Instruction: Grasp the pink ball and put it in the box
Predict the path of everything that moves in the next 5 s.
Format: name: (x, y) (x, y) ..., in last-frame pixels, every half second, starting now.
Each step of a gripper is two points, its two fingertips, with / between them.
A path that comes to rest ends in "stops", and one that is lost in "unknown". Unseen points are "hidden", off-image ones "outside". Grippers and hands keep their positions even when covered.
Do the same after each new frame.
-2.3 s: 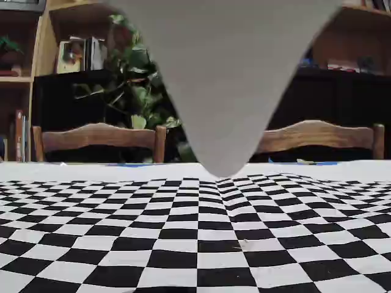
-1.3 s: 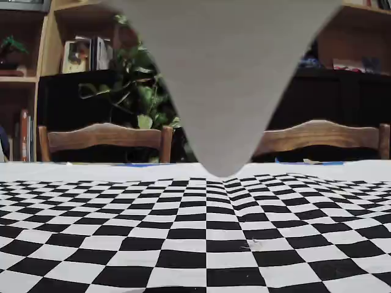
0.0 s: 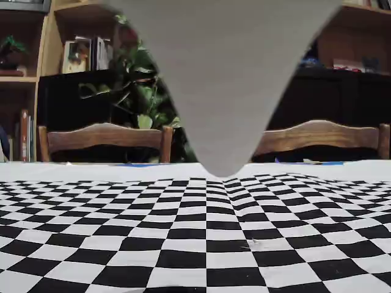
robot gripper: (223, 170)/(223, 176) (223, 170)/(223, 176) (223, 170)/(223, 176) (223, 170)/(223, 176) (219, 79)/(219, 85) outside outside outside outside outside outside

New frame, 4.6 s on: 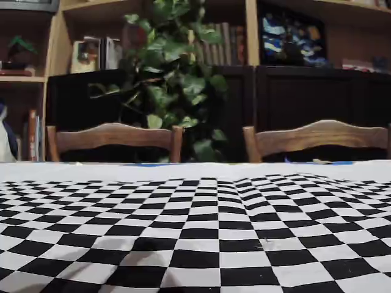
pink ball: hidden hidden hidden hidden hidden hidden hidden hidden (7, 220) (37, 220) (83, 221)

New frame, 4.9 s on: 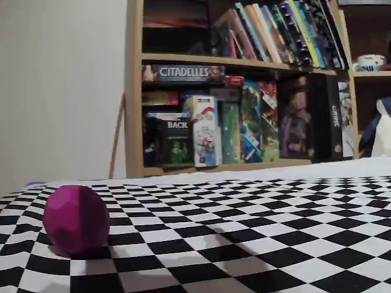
pink ball: (76, 221) (108, 221) (134, 221) (158, 221) (175, 220) (182, 220) (188, 220) (187, 220) (180, 220) (176, 220) (174, 220)
robot gripper: outside outside outside outside outside outside (112, 37)/(241, 37) (112, 50)/(241, 48) (110, 72)/(241, 66) (110, 90)/(241, 82) (110, 105)/(241, 96)

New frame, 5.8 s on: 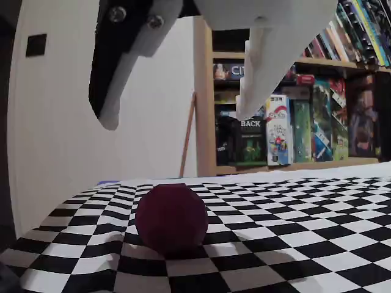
pink ball: (172, 220) (169, 219) (167, 219) (169, 219) (171, 219) (173, 219) (175, 219) (176, 219) (178, 219) (180, 219) (182, 219)
robot gripper: (112, 127)/(241, 118) (112, 146)/(242, 138) (112, 165)/(242, 158) (113, 177)/(242, 170) (113, 188)/(242, 180) (114, 198)/(243, 189) (115, 202)/(242, 193) (117, 205)/(242, 197) (118, 210)/(241, 202) (120, 214)/(241, 207) (121, 219)/(241, 211)

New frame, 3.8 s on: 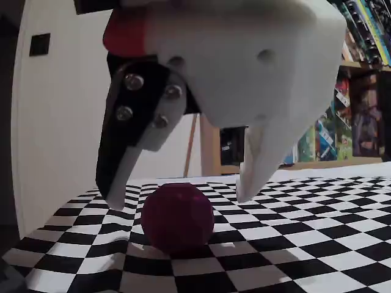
pink ball: (177, 219) (179, 219) (181, 219) (182, 219) (182, 219) (188, 218) (196, 217) (203, 215) (204, 212) (204, 195) (204, 156)
robot gripper: (118, 208)/(241, 200) (119, 212)/(241, 205) (120, 217)/(241, 209) (121, 222)/(241, 214) (121, 225)/(241, 217) (134, 225)/(242, 217) (149, 225)/(243, 216) (161, 224)/(243, 215) (163, 223)/(244, 214) (165, 207)/(244, 198) (165, 169)/(242, 160)

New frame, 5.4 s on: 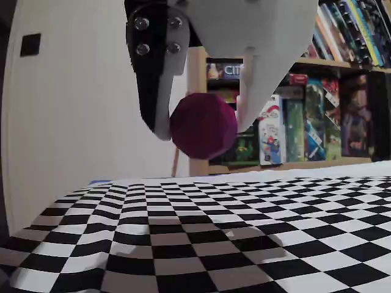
pink ball: (203, 126) (202, 110) (201, 95) (200, 79) (202, 67) (203, 56) (203, 50) (203, 43) (202, 36) (202, 29) (201, 11)
robot gripper: (166, 138)/(240, 130) (165, 123)/(239, 114) (164, 109)/(237, 99) (163, 94)/(236, 83) (165, 82)/(237, 70) (166, 71)/(238, 59) (167, 67)/(238, 54) (166, 60)/(239, 47) (165, 52)/(239, 40) (163, 45)/(240, 33) (163, 24)/(240, 12)

